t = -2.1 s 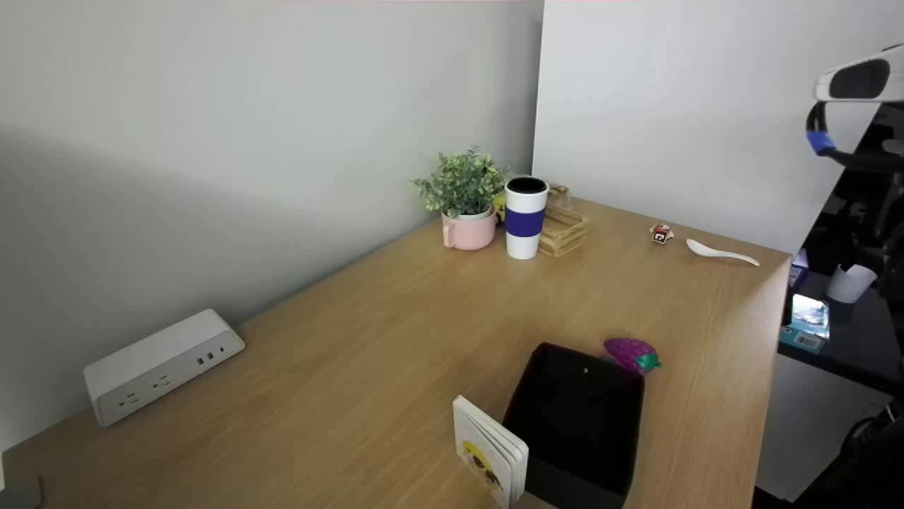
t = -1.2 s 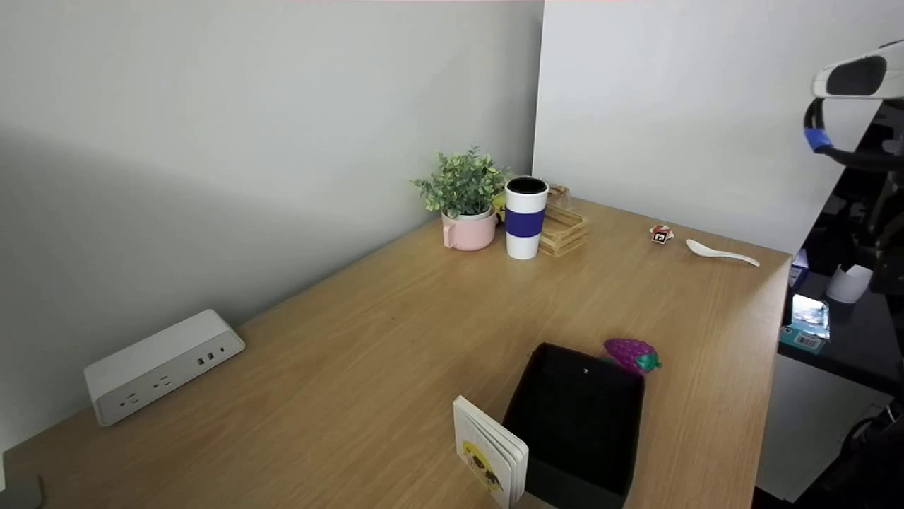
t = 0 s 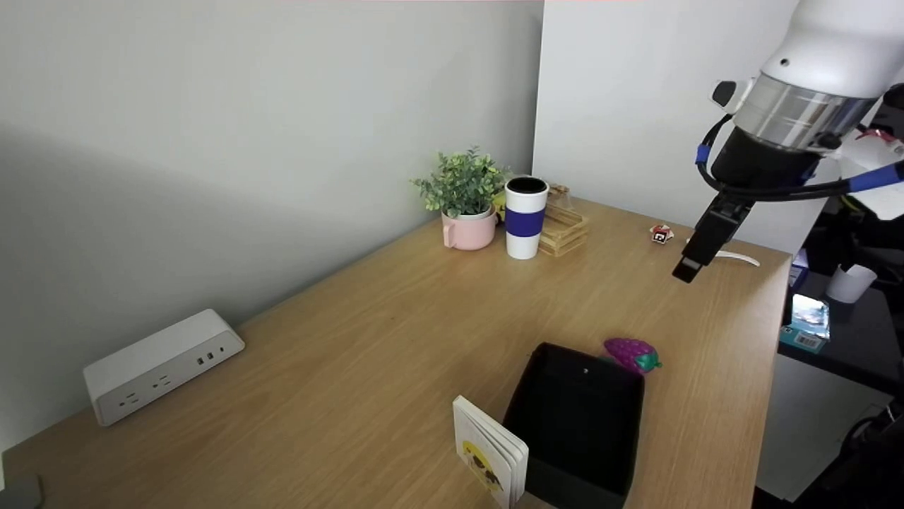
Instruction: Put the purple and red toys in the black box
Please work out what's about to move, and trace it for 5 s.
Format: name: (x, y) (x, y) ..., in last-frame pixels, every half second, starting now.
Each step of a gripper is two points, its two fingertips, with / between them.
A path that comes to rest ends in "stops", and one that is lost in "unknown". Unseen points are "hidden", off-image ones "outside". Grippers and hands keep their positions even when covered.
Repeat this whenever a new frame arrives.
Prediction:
gripper: (702, 245)/(683, 277) (695, 241)/(673, 270) (669, 254)/(640, 275) (652, 292)/(620, 311) (642, 299)/(610, 319) (642, 303)/(610, 324) (644, 315)/(612, 337) (641, 332)/(608, 353) (635, 335)/(601, 356) (636, 336)/(601, 356) (628, 343)/(606, 356)

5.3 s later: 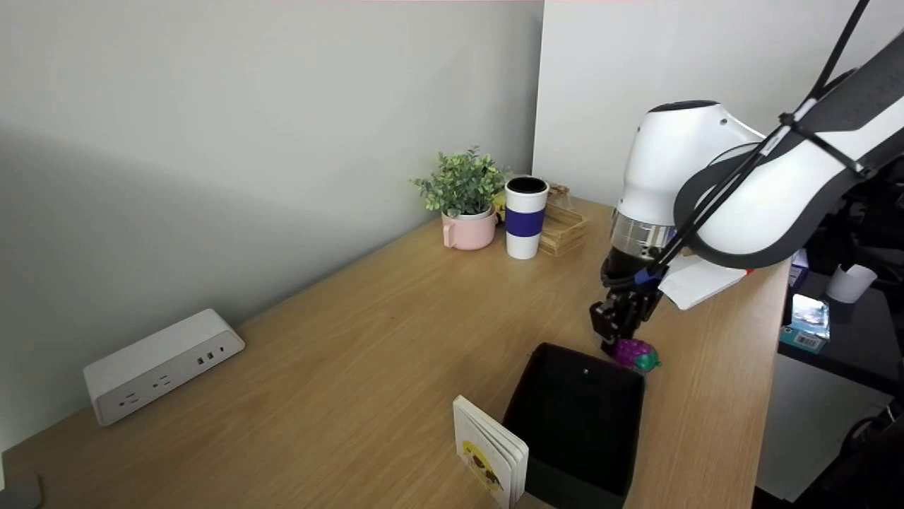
purple toy grapes: (631, 353) (624, 323) (617, 293) (608, 295) (599, 307) (591, 344) (586, 373) (580, 392) (575, 392) stops
gripper: (622, 346)/(610, 353) (617, 333)/(604, 340) (606, 281)/(593, 288) (593, 264)/(580, 273) (580, 291)/(569, 302) (565, 331)/(556, 345) (561, 362)/(553, 377) (559, 376)/(549, 396) (560, 358)/(538, 398) (554, 349)/(530, 391) (553, 330)/(529, 370)

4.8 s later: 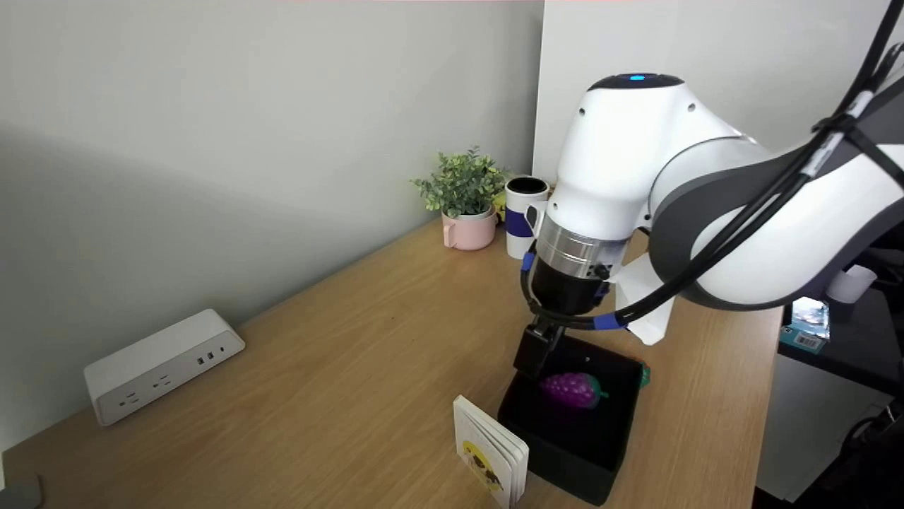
gripper: (551, 340)/(527, 381) (576, 326)/(556, 368) (632, 333)/(639, 380) (668, 334)/(698, 379) (647, 318)/(667, 363) (641, 320)/(661, 365) (645, 332)/(685, 374) (646, 335)/(688, 376) (636, 336)/(681, 377) (614, 345)/(659, 385) (616, 348)/(662, 389)

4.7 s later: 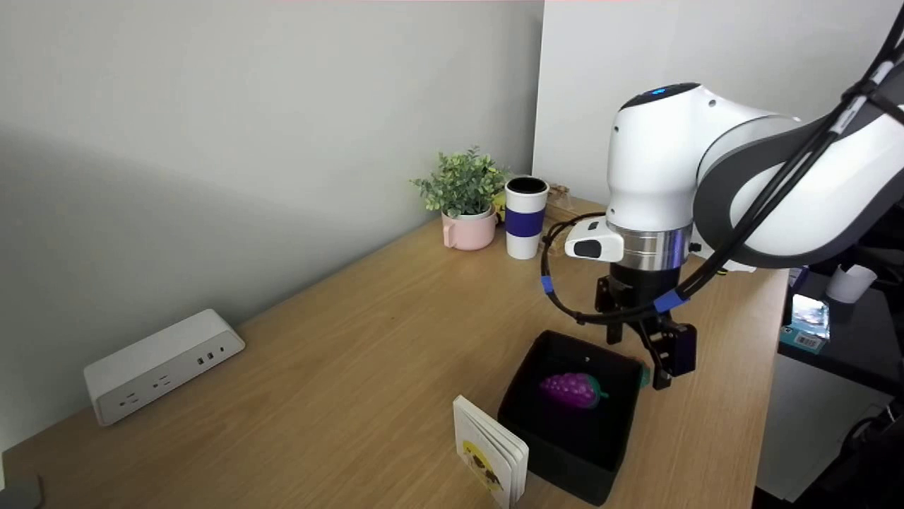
red toy strawberry: (631, 378) (631, 378) (631, 378) (631, 378) (633, 378) (634, 374) (638, 349) (633, 328) (612, 332) (592, 336) (566, 354)
gripper: (614, 345)/(660, 385) (618, 355)/(663, 395) (619, 364)/(663, 403) (620, 366)/(662, 403) (625, 375)/(646, 395) (625, 375)/(646, 394) (625, 349)/(645, 369) (635, 318)/(655, 339) (624, 315)/(642, 339) (589, 325)/(606, 350) (552, 352)/(567, 380)

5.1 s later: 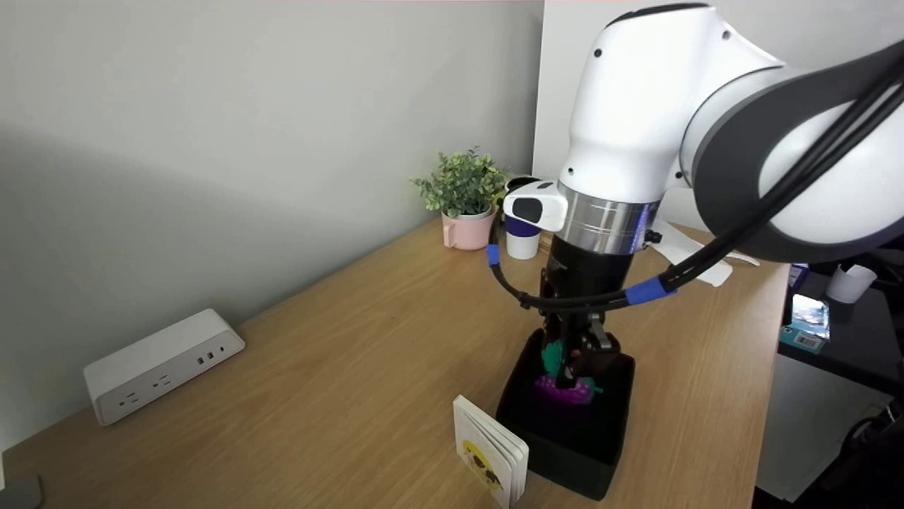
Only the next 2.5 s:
red toy strawberry: (562, 358) (555, 387) (555, 400) (551, 399) stops
gripper: (549, 356)/(563, 384) (544, 390)/(557, 415) (546, 403)/(557, 426) (541, 399)/(554, 426) (535, 381)/(557, 426) (530, 357)/(545, 405)

